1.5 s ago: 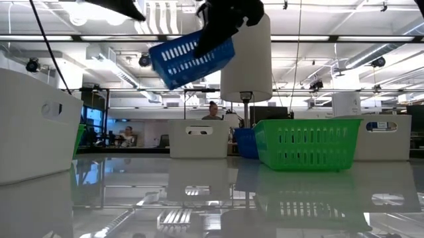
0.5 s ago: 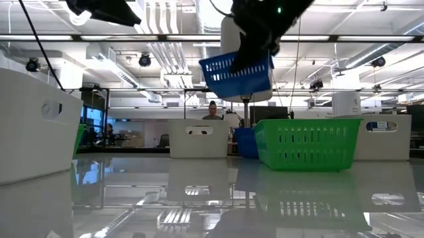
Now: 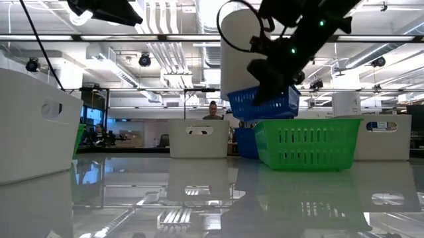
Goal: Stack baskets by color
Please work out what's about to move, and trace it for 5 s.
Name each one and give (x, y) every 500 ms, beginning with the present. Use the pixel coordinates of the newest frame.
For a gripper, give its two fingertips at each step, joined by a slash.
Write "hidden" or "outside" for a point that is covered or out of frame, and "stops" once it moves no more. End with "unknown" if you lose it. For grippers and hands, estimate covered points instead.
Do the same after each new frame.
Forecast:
blue slotted basket: (264, 104) (266, 119) (269, 134) (270, 139) stops
white plastic bin: (28, 127) (28, 127) (28, 127) (28, 127) (33, 127) (36, 128) (36, 128) (36, 128) (40, 126) (108, 122) (132, 131)
robot's left gripper: (135, 21)/(140, 19) (136, 21)/(141, 18) (140, 36)/(140, 25) (70, 28)/outside outside outside outside outside outside (118, 86)/(118, 86) (127, 90)/(132, 82)
robot's right gripper: (253, 104)/(253, 104) (256, 117)/(259, 115) (249, 88)/(252, 87) (252, 65)/(254, 65) (250, 64)/(252, 64) (251, 59)/(253, 60) (252, 59)/(254, 60) (252, 59)/(253, 59) (252, 60)/(254, 60) (253, 61)/(254, 61) (259, 71)/(259, 70)

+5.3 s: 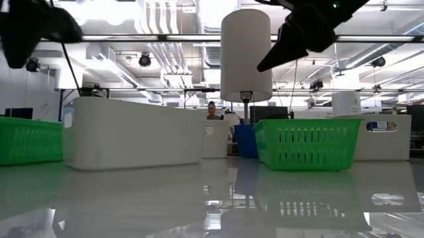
white plastic bin: (134, 133) (134, 133) (139, 133) (140, 133) (140, 133) (140, 133) (135, 133) (113, 133) (134, 99) (165, 67) (182, 81)
robot's left gripper: (21, 66)/outside (64, 81)/(63, 81) (136, 64)/(136, 64) (131, 42)/(131, 42) (115, 49)/(115, 49) (104, 17)/(104, 17) (99, 14)/(99, 14) (100, 13)/(100, 13) (99, 8)/(99, 8) (103, 5)/(103, 5) (106, 7)/(106, 7)
robot's right gripper: (257, 68)/(257, 67) (245, 46)/(245, 46) (245, 46)/(245, 46) (214, 31)/(216, 33) (140, 41)/(153, 47) (92, 69)/(112, 74) (80, 104)/(102, 104) (90, 117)/(90, 117) (134, 77)/(134, 77) (174, 42)/(174, 42) (185, 67)/(185, 67)

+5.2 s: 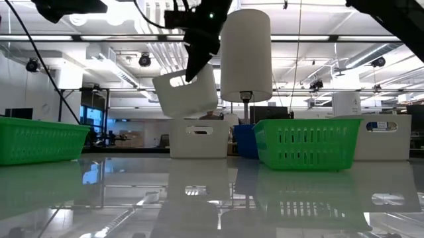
white plastic bin: (187, 91) (173, 64) (140, 85) (140, 116) (142, 134) (142, 134) (142, 134) (142, 134) (143, 133) (145, 132) (150, 134)
robot's left gripper: (106, 7)/(106, 7) (107, 4)/(107, 4) outside outside (121, 5)/(121, 4) (132, 31)/(126, 12) (174, 51)/(178, 35) (188, 87)/(201, 77) (180, 105)/(192, 96) (197, 119)/(209, 112) (194, 127)/(206, 121)
robot's right gripper: (188, 80)/(188, 80) (182, 36)/(182, 36) (151, 64)/(151, 64) (147, 93)/(147, 93) (189, 87)/(187, 88) (245, 52)/(238, 53) (256, 4)/(252, 6) (259, 2)/(255, 4) (266, 26)/(263, 26) (270, 22)/(267, 22) (270, 21)/(266, 21)

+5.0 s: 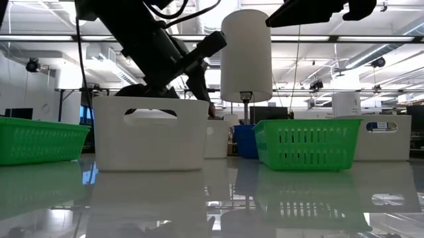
white plastic bin: (150, 134) (150, 132) (125, 131) (124, 131) (122, 132) (121, 133) (121, 133) (121, 133) (120, 133) (139, 133) (155, 107)
robot's left gripper: (194, 127)/(206, 121) (178, 112)/(179, 112) (97, 84)/(93, 79) (93, 10)/outside outside (198, 46)/(198, 46) (210, 68)/(211, 68) (206, 83)/(206, 83) (194, 100)/(203, 97) (193, 119)/(202, 116) (184, 89)/(184, 89)
robot's right gripper: (270, 21)/(266, 21) (269, 21)/(266, 21) (267, 18)/(265, 18) (268, 18)/(265, 18) (268, 18)/(265, 18) (268, 19)/(265, 19) (268, 20)/(265, 20) (271, 25)/(268, 25) (271, 26)/(268, 25) (272, 26)/(268, 26) (273, 29)/(270, 29)

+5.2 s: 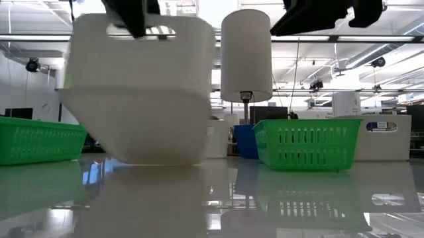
white plastic bin: (139, 89) (175, 65) (193, 77) (197, 96) (199, 100) (199, 102) (198, 107) (199, 123) (199, 129) stops
robot's left gripper: (148, 41)/(148, 41) (171, 6)/(171, 6) (186, 61)/(186, 61) (195, 79)/(195, 79) (198, 80)/(198, 80) (196, 86)/(196, 86) (196, 91)/(196, 91) (195, 91)/(195, 91) (199, 81)/(200, 82) (204, 23)/(204, 22) (171, 19)/(170, 18)
robot's right gripper: (275, 32)/(271, 31) (293, 25)/(289, 25) (320, 14)/(315, 15) (332, 4)/(327, 5) (332, 4)/(327, 6) (332, 4)/(327, 6) (332, 4)/(327, 6) (332, 4)/(327, 6) (333, 6)/(328, 8) (325, 6)/(321, 8) (293, 24)/(291, 28)

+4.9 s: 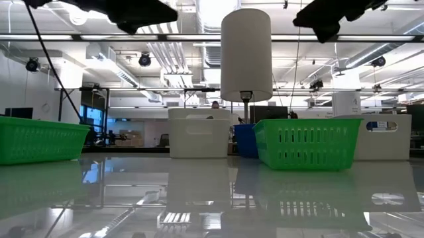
green slotted basket: (306, 144) (306, 144) (306, 144) (296, 139) (244, 109) (204, 78) (201, 77) (199, 76) (187, 72) (143, 73) (99, 74)
robot's left gripper: (176, 16)/(176, 15) (165, 28)/(165, 27) (164, 26)/(164, 25) (156, 15)/(156, 13) outside outside (188, 26)/(173, 10) (176, 44)/(173, 41) (175, 30)/(175, 30) (155, 80)/(155, 80) (114, 56)/(114, 56)
robot's right gripper: (296, 16)/(294, 20) (303, 73)/(300, 76) (320, 95)/(302, 105) (301, 147)/(296, 147) (261, 83)/(261, 83) (265, 55)/(265, 55) (264, 56)/(264, 56) (263, 57)/(263, 57) (263, 54)/(252, 57) (251, 24)/(236, 31) outside

